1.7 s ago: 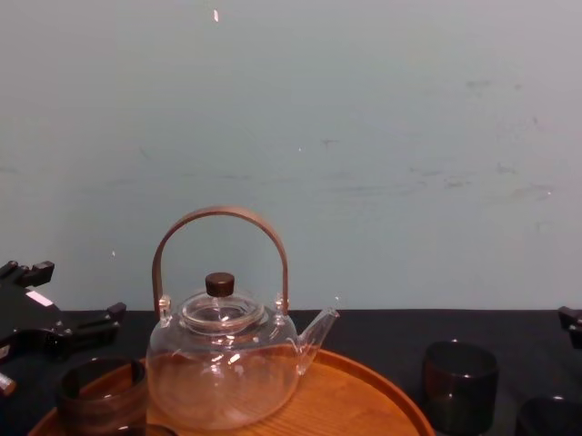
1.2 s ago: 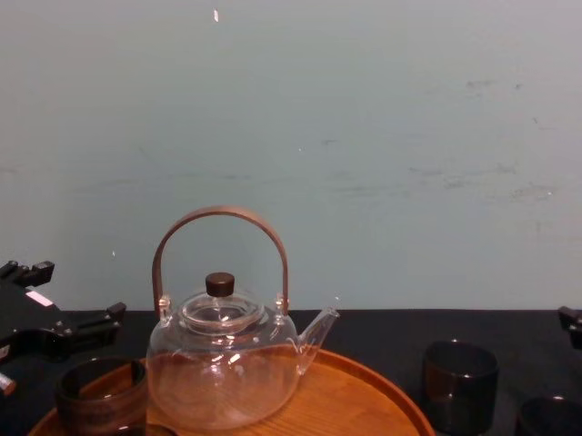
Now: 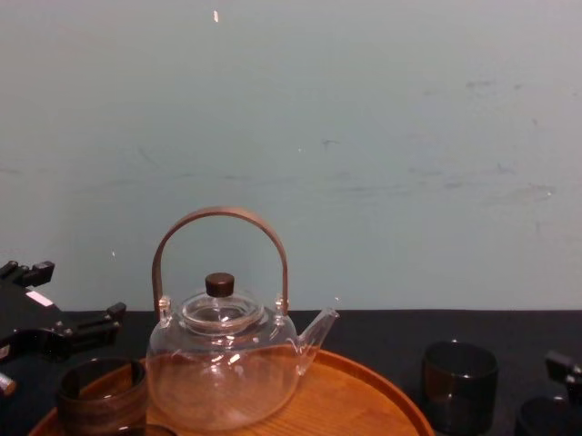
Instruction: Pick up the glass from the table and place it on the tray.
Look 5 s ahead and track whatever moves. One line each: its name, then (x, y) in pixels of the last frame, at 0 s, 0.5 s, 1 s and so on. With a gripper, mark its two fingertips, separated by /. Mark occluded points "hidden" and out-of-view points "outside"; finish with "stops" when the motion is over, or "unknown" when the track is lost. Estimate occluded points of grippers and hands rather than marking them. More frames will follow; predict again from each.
dark tinted glass: (553, 423) (553, 423) (553, 423) (553, 423) (553, 423) (554, 422) (552, 421) (551, 420) (550, 419) (480, 417) (410, 416)
right gripper: (550, 364)/(580, 327) (557, 413)/(580, 371) outside outside outside (518, 434)/(580, 427) (516, 434)/(579, 426) (514, 434)/(576, 425) (512, 434)/(574, 424) (440, 434)/(501, 420) (368, 434)/(428, 416)

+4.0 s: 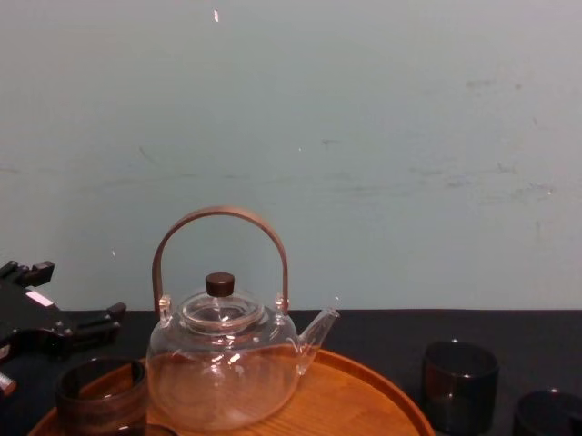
dark tinted glass: (550, 419) (480, 417) (410, 416) (339, 414) (315, 421) (292, 427) (285, 431) stops
right gripper: (512, 434)/(574, 424) (440, 434)/(501, 420) (368, 434)/(428, 416) (296, 434)/(355, 412) (273, 434)/(333, 422) (251, 434)/(310, 432) (244, 434)/(303, 434) (242, 434)/(303, 434) (242, 432)/(311, 428) (268, 415)/(337, 386) (294, 397)/(363, 344)

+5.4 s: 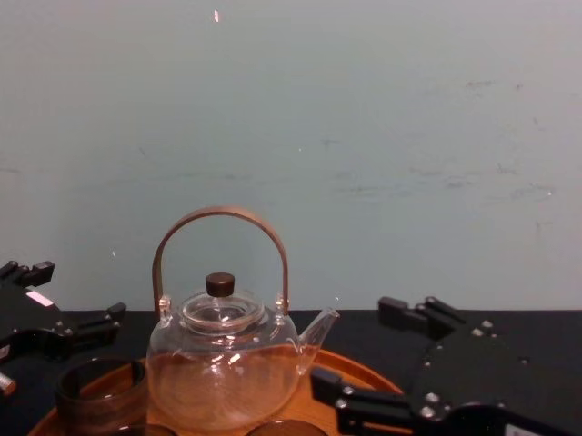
right gripper: (316, 382)/(384, 311) (387, 384)/(456, 323) (453, 386)/(523, 335) (503, 389)/(571, 347) (509, 396)/(576, 357) (497, 403)/(563, 366) (469, 404)/(533, 367) (444, 402)/(505, 365) (431, 395)/(488, 361) (420, 390)/(476, 356) (411, 388)/(463, 356)

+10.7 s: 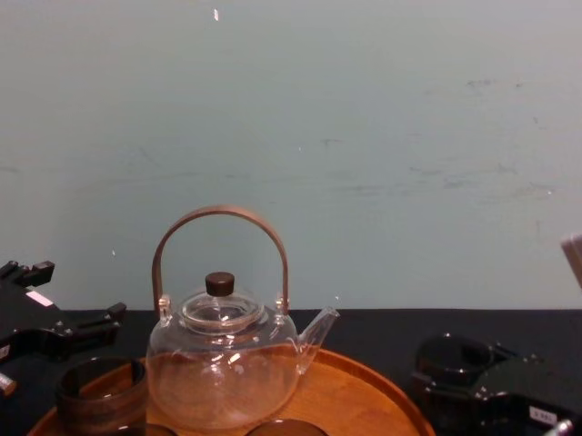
dark tinted glass: (453, 381) (431, 341) (384, 352) (356, 371) (354, 381) (351, 391) stops
right gripper: (416, 382)/(466, 353) (391, 343)/(442, 307) (345, 356)/(394, 317) (318, 378)/(366, 337) (315, 391)/(362, 349) (312, 404)/(359, 362) (312, 406)/(360, 361) (312, 406)/(362, 360) (315, 402)/(366, 357) (333, 335)/(386, 288) (392, 292)/(447, 253)

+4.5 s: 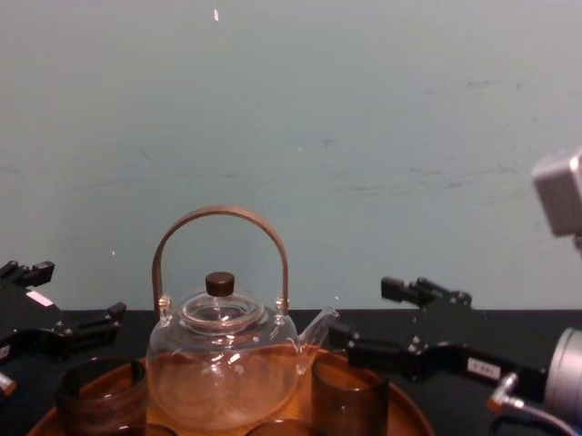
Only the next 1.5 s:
right gripper: (333, 335)/(386, 288) (392, 292)/(447, 253) (477, 305)/(536, 273) (507, 336)/(569, 306)

